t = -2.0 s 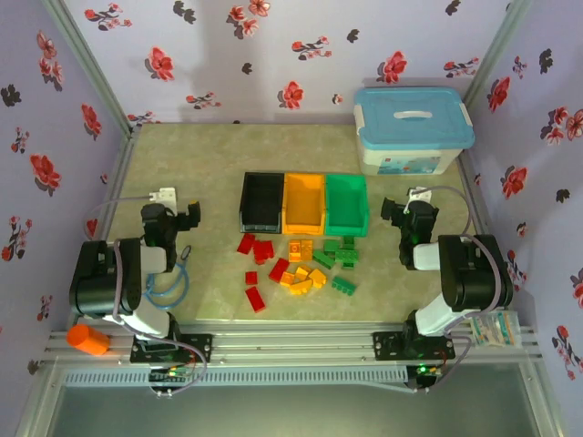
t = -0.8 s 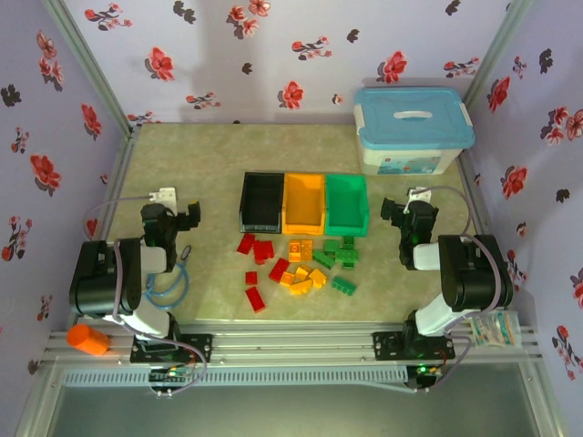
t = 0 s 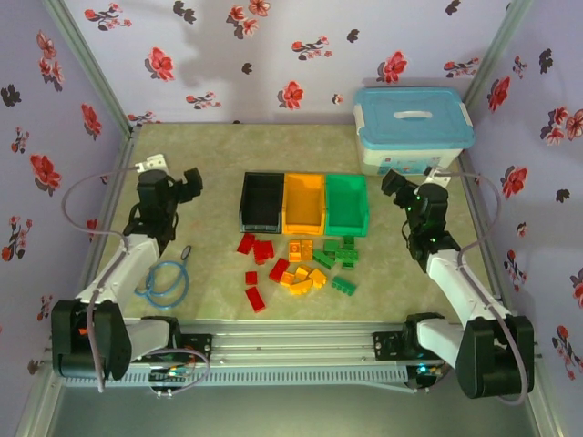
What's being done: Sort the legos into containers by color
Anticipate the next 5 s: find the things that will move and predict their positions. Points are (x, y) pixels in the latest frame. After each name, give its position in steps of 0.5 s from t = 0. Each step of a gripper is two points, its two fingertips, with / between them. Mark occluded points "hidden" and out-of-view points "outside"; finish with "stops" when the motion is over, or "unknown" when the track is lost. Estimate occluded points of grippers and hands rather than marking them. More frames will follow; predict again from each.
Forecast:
small square red brick: (251, 278) (251, 278) (251, 278) hidden hidden hidden hidden hidden (255, 206) stops
robot's left gripper: (159, 181)/(191, 171) (213, 213)/(244, 212) (236, 253)/(262, 254) (240, 274)/(261, 275) (246, 276)/(259, 276) (246, 272)/(256, 272) (246, 220)/(255, 219) (251, 203)/(260, 202) (245, 197)/(269, 196) (237, 220)/(262, 220) (227, 234)/(251, 231)
robot's right gripper: (395, 172)/(423, 186) (368, 191)/(397, 203) (354, 204)/(381, 212) (350, 207)/(376, 215) (350, 210)/(374, 217) (350, 210)/(374, 217) (345, 213)/(369, 219) (341, 216)/(365, 222) (342, 235)/(368, 239) (338, 252)/(368, 256) (342, 257)/(360, 259)

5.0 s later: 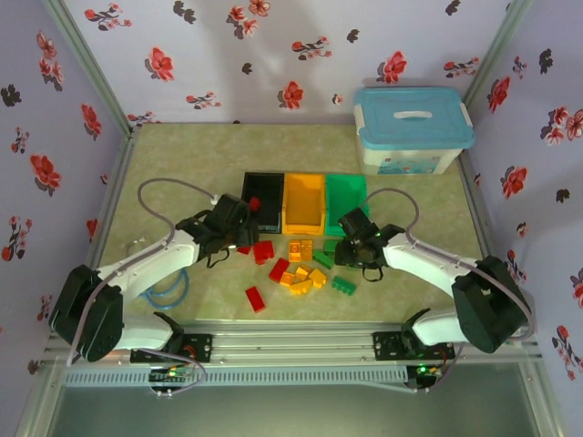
long red brick: (255, 299) (255, 299) (255, 299) (255, 299) (255, 299) (255, 299) (255, 299) (256, 299) (257, 290) (258, 262) (259, 224)
long green brick: hidden hidden (344, 252) (346, 248) (349, 237) (350, 205) (349, 207) (348, 208) (348, 209) hidden hidden
robot's left gripper: (227, 234)/(252, 231) (225, 237)/(249, 235) (222, 242)/(247, 240) (222, 242)/(247, 240) (223, 241)/(248, 239) (226, 253)/(251, 251) (230, 276)/(255, 273) (243, 292)/(265, 289) (252, 292)/(262, 290) (253, 248)/(262, 247) (252, 191)/(261, 189)
robot's right gripper: (342, 257)/(361, 259) (340, 247)/(360, 249) (345, 245)/(357, 245) (347, 240)/(356, 241) (354, 230)/(362, 232) (354, 197)/(362, 198) (340, 189)/(365, 192) (342, 194)/(366, 199) (345, 202)/(369, 206) (347, 208)/(371, 214) (347, 208)/(371, 214)

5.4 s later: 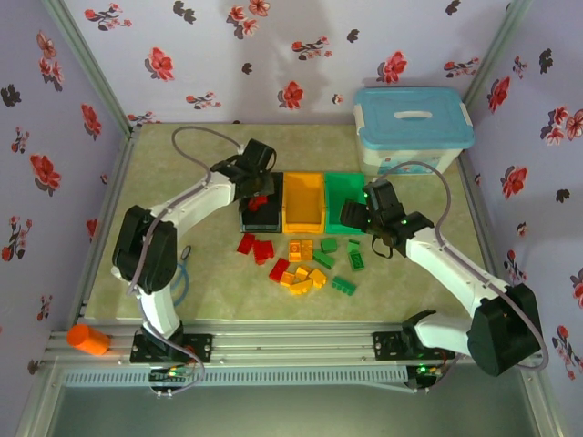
long red brick: (260, 193) (262, 202) stops
robot's left gripper: (256, 185)/(265, 184) (245, 191)/(269, 189) (231, 241)/(249, 240) (238, 239)/(254, 238) (243, 239)/(258, 237) (238, 248)/(254, 246) (238, 249)/(253, 248) (244, 255)/(253, 255) (250, 218)/(260, 218) (250, 205)/(272, 204) (250, 231)/(272, 232)
robot's right gripper: (348, 213)/(372, 218) (345, 211)/(369, 216) (336, 213)/(360, 218) (335, 213)/(358, 218) (335, 213)/(358, 218) (334, 212)/(357, 216) (332, 210)/(355, 214) (331, 210)/(354, 214) (330, 209)/(352, 214) (331, 208)/(354, 212) (319, 219)/(342, 221)

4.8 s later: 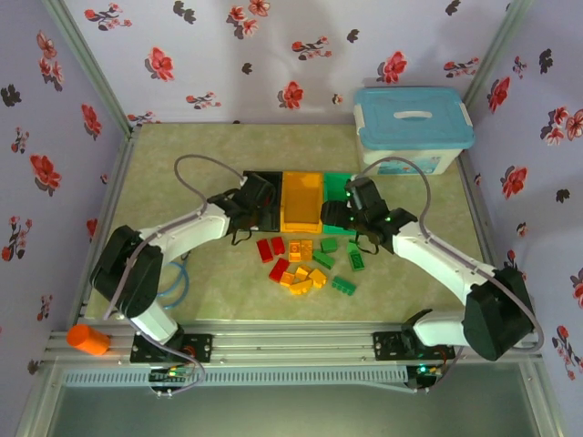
rounded yellow brick: (294, 250) (294, 250) hidden hidden hidden hidden hidden (296, 205) (296, 205) hidden hidden
robot's left gripper: (250, 217)/(273, 217) (243, 244)/(265, 244) (236, 248)/(258, 246) (233, 251)/(254, 249) (233, 252)/(255, 250) (243, 258)/(265, 259) (257, 259)/(279, 262) (287, 273)/(304, 282) (300, 278)/(315, 290) (302, 286)/(311, 295) (306, 277)/(312, 282)
robot's right gripper: (327, 211)/(350, 215) (303, 234)/(323, 233) (286, 248)/(304, 245) (290, 250)/(299, 248) (288, 232)/(297, 230) (306, 201)/(315, 201) (301, 198)/(323, 196) (311, 198)/(334, 197) (324, 204)/(348, 203) (328, 206)/(351, 206) (330, 203)/(354, 203)

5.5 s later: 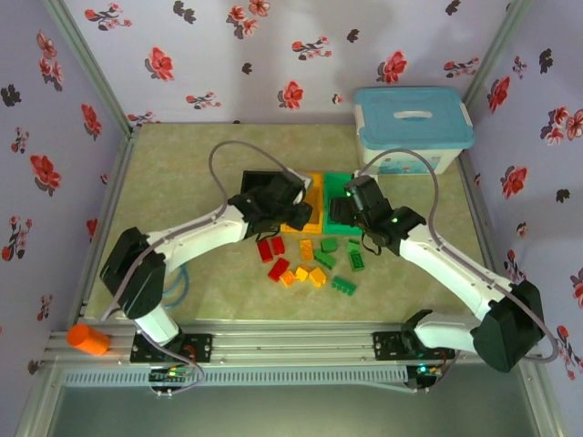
yellow brick: (317, 278) (317, 278) (317, 278) (317, 278) hidden hidden hidden hidden (307, 193) hidden (310, 193)
robot's left gripper: (300, 209)/(307, 212) (305, 191)/(315, 194) (294, 193)/(313, 198) (273, 217)/(291, 221) (263, 228)/(280, 231) (258, 232)/(275, 234) (264, 244)/(281, 249) (261, 255)/(277, 260) (260, 258)/(277, 263) (273, 262)/(290, 269) (285, 273)/(299, 281)
robot's right gripper: (339, 204)/(362, 206) (343, 210)/(367, 212) (332, 231)/(355, 229) (316, 264)/(335, 257) (313, 281)/(330, 273) (312, 279)/(321, 275) (303, 238)/(313, 234) (302, 204)/(312, 202) (298, 188)/(322, 182) (306, 196)/(332, 191) (313, 208)/(339, 204)

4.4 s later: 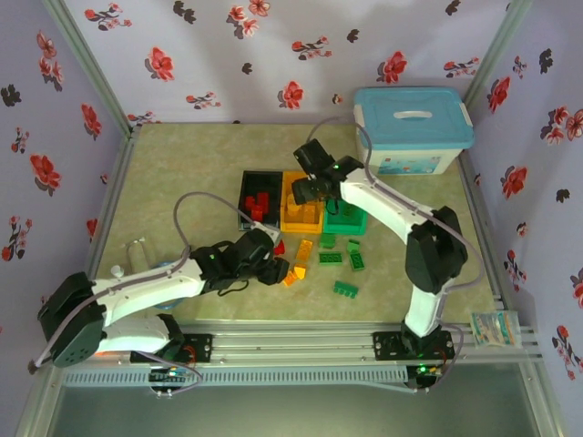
small yellow brick: (287, 279) hidden hidden hidden hidden (286, 295) (286, 295) hidden hidden hidden hidden
robot's left gripper: (268, 259)/(285, 266) (284, 273)/(299, 281) (292, 277)/(305, 286) (290, 275)/(304, 285) (288, 276)/(301, 285) (288, 278)/(300, 286) (287, 277)/(302, 287) (283, 287)/(297, 298) (284, 293)/(290, 299) (287, 264)/(293, 268) (297, 202)/(303, 204)
robot's right gripper: (303, 194)/(329, 188) (312, 206)/(338, 202) (317, 214)/(343, 211) (318, 217)/(343, 214) (317, 216)/(343, 214) (317, 216)/(342, 214) (316, 216)/(342, 214) (317, 218)/(343, 217) (317, 219)/(342, 217) (321, 213)/(346, 212) (344, 211)/(370, 214)

